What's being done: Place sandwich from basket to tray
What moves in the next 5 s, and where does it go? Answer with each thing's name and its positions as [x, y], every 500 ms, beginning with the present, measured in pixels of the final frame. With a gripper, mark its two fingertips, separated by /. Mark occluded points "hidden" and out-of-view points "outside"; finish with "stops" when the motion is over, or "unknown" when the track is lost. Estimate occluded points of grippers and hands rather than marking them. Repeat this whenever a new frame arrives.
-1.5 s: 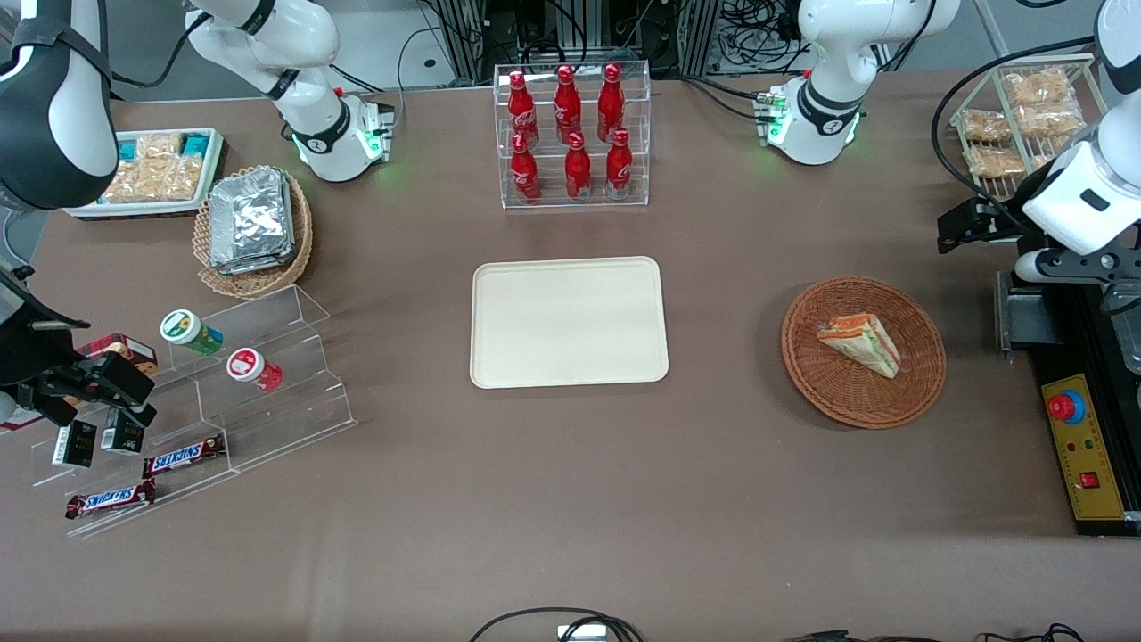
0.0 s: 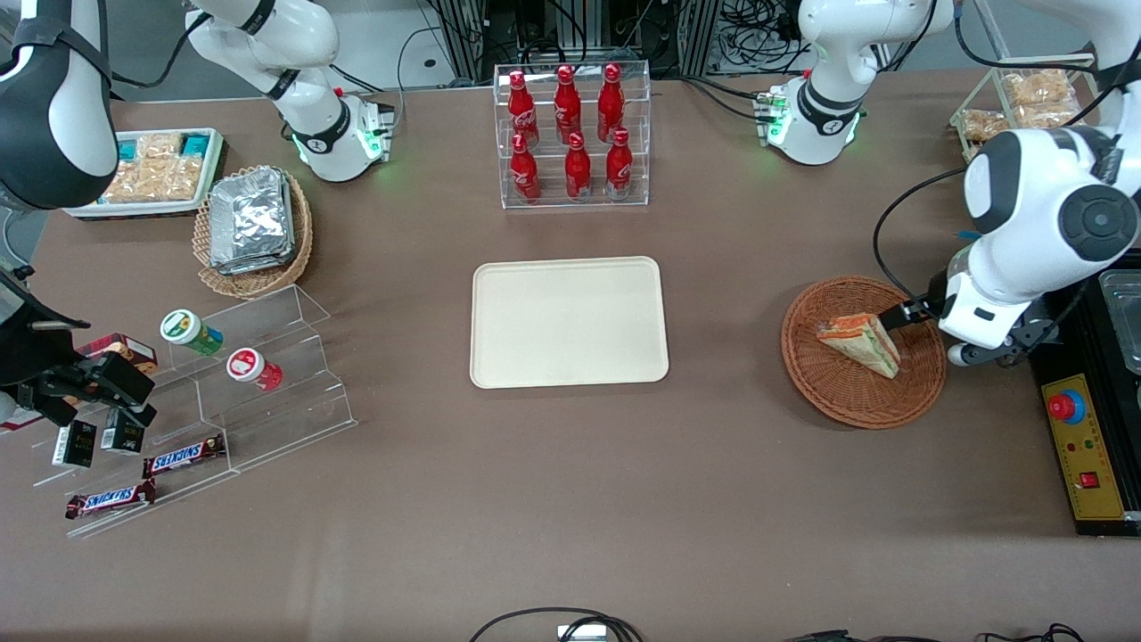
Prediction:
wrapped triangular sandwich: [861, 342] [861, 342] [861, 342] [861, 342] [861, 342] [850, 344] [836, 345] [809, 344] [741, 338] [680, 329] [645, 312]
gripper: [890, 325]/[942, 306] [876, 340]/[916, 310] [866, 352]/[898, 315] [849, 352]/[877, 316] [845, 351]/[869, 319] [857, 341]/[867, 328] [865, 335]/[872, 327] [798, 333]/[808, 327] [720, 320]/[732, 318] [669, 309]/[680, 309] [637, 294]/[646, 295]

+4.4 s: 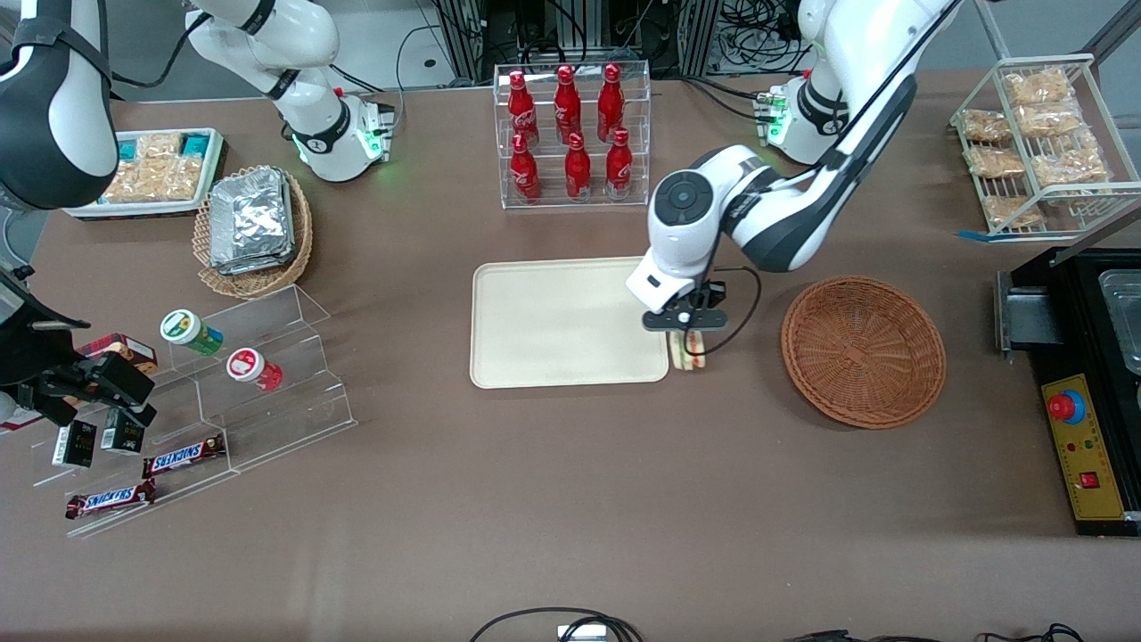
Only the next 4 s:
wrapped triangular sandwich: [688, 333] [651, 315] [638, 309] stops
gripper: [678, 312]/[688, 312] [639, 295]/[649, 295] [630, 295]/[639, 295] [624, 295]/[641, 295] [609, 312]/[656, 309] [665, 360]/[714, 344] [756, 391]/[805, 359] [813, 384]/[865, 353] [917, 338]/[979, 315]

